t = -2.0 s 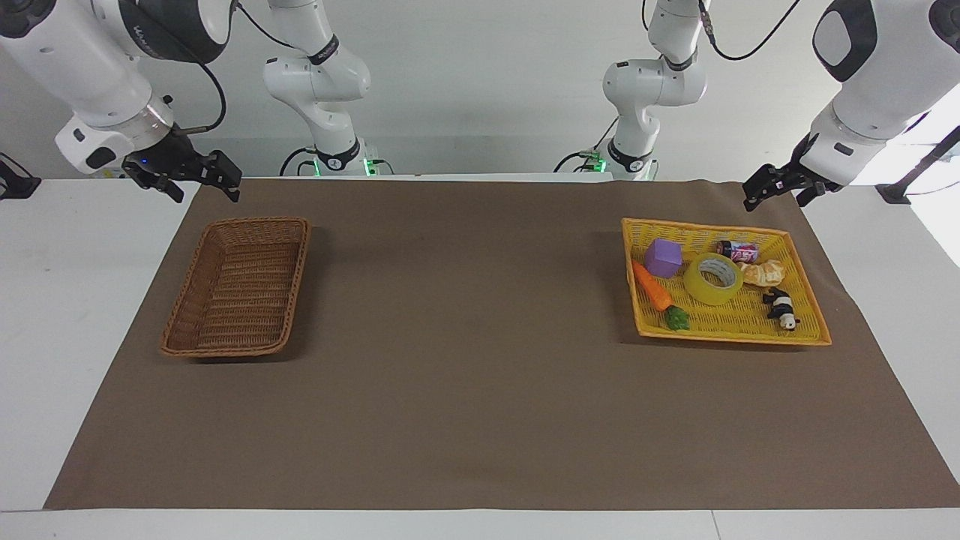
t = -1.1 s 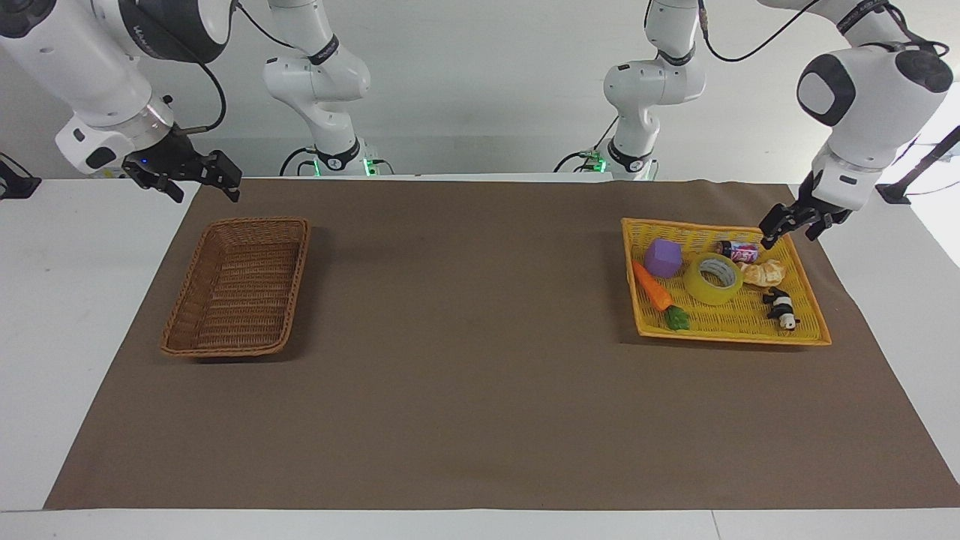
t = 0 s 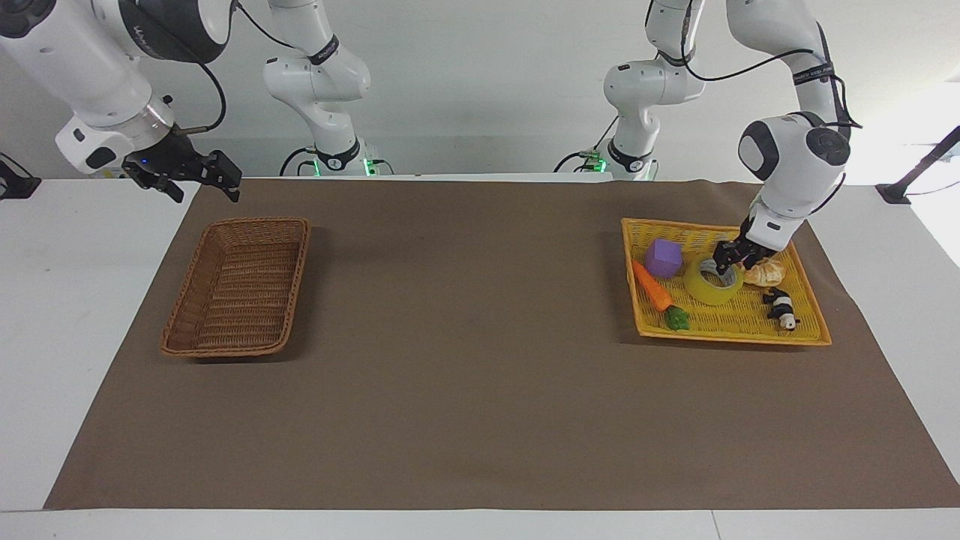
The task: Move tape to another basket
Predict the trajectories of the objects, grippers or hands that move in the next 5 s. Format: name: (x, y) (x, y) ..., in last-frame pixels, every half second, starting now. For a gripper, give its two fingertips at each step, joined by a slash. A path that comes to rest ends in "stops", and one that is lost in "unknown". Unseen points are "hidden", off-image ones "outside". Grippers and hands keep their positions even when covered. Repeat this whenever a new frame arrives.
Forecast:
yellow tape roll: (713, 279) (713, 279) (713, 279) (713, 279) (713, 279) (714, 278) (705, 273) (617, 270) (530, 253) stops
robot's left gripper: (722, 273)/(747, 267) (725, 275)/(749, 269) (719, 280)/(742, 274) (717, 279)/(738, 274) (713, 280)/(734, 275) (712, 283)/(723, 281) (734, 277)/(743, 275) (617, 277)/(627, 276) (542, 263)/(552, 263) stops
robot's right gripper: (182, 198)/(234, 197) (182, 198)/(234, 197) (182, 198)/(234, 197) (182, 198)/(234, 197) (182, 198)/(234, 197) (182, 198)/(234, 197) (182, 198)/(234, 197) (182, 198)/(234, 197) (180, 180)/(231, 180) (213, 185)/(258, 173) (384, 223)/(411, 195)

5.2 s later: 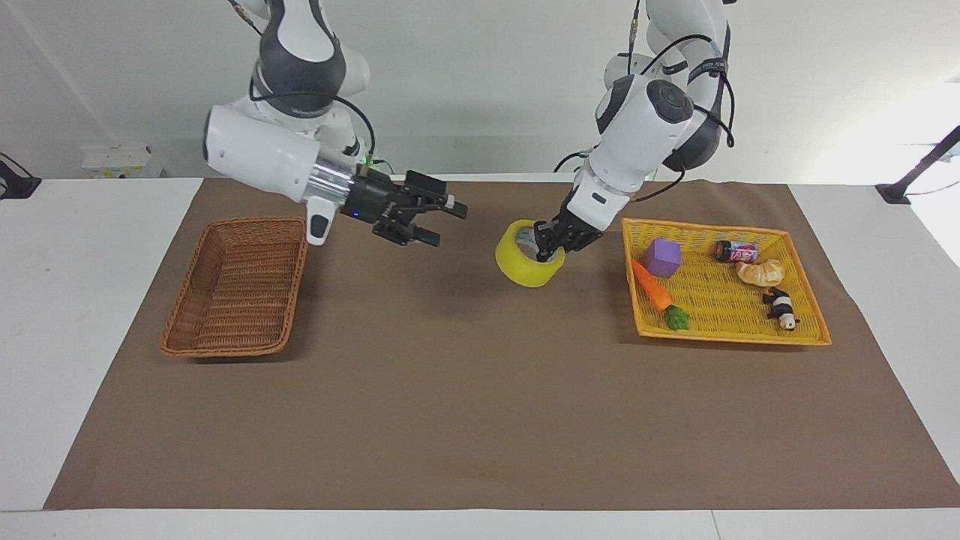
yellow tape roll: (530, 253) (530, 253) (530, 253) (526, 255) (521, 256) (459, 266) (316, 272) (240, 264) (245, 276) (244, 281) (237, 284)
robot's left gripper: (542, 263)/(551, 263) (542, 263)/(551, 263) (542, 263)/(551, 263) (541, 263)/(550, 263) (537, 260)/(561, 258) (647, 219)/(685, 214) (748, 225)/(793, 222) (765, 224)/(810, 221) (781, 217)/(829, 212) (784, 223)/(833, 216) (787, 228)/(835, 221)
robot's right gripper: (438, 239)/(464, 214) (472, 268)/(499, 248) (493, 262)/(521, 240) (503, 258)/(520, 245) (496, 259)/(512, 247) (442, 271)/(457, 259) (279, 270)/(289, 258) (221, 257)/(230, 244) (228, 275)/(238, 264) (228, 275)/(239, 263) (202, 275)/(228, 252)

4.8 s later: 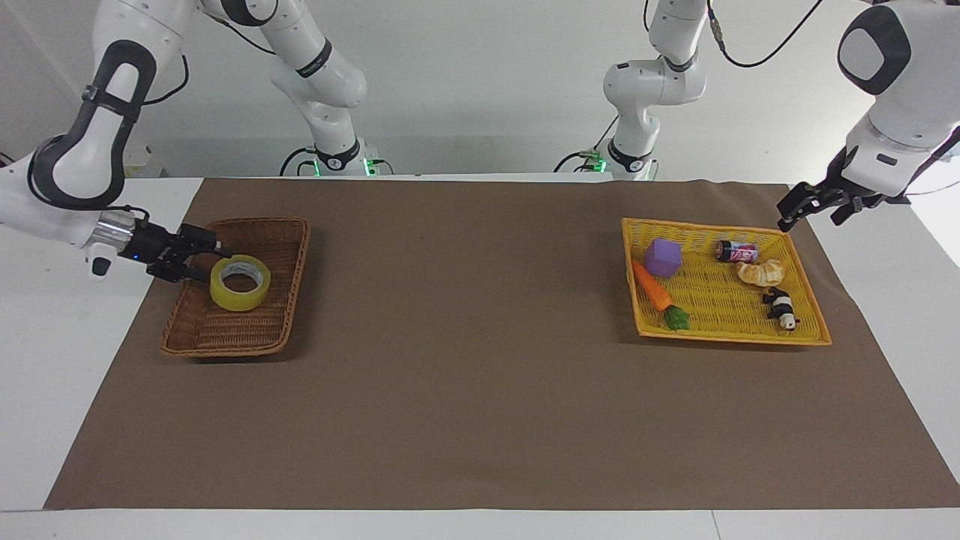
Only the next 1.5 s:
robot's right gripper: (210, 277)/(232, 256) (187, 267)/(226, 241) (181, 210)/(231, 205) (160, 189)/(216, 187)

